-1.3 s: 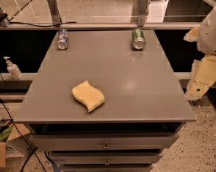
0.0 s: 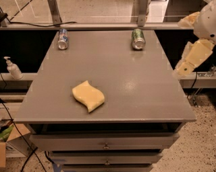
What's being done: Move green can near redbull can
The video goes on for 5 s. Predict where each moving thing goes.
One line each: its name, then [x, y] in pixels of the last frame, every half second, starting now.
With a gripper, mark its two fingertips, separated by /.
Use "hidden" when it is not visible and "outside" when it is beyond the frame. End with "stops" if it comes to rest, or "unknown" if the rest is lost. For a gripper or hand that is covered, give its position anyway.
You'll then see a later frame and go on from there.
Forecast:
green can: [138, 39] [138, 39] [138, 39] [138, 39] [138, 39] [138, 39] [138, 39] [138, 39] [138, 39] [136, 39] [132, 37]
robot gripper with yellow fingers: [175, 75]/[179, 24] [169, 64]/[175, 19] [162, 61]/[173, 20] [144, 56]/[163, 21] [134, 50]/[157, 21] [132, 47]/[154, 24] [130, 46]/[150, 27] [128, 44]/[146, 31] [125, 45]/[142, 34] [126, 44]/[140, 35] [125, 41]/[136, 33]

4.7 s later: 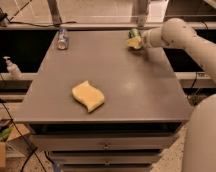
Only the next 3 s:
green can: [136, 39] [130, 36] [125, 33] [116, 30] [101, 30] [86, 34] [77, 40]
robot gripper with yellow fingers: [127, 43]/[139, 35] [123, 40]/[134, 33] [120, 37]/[130, 30] [113, 35]/[122, 28] [98, 35]/[107, 28] [84, 39]/[93, 31] [76, 45]/[84, 37]

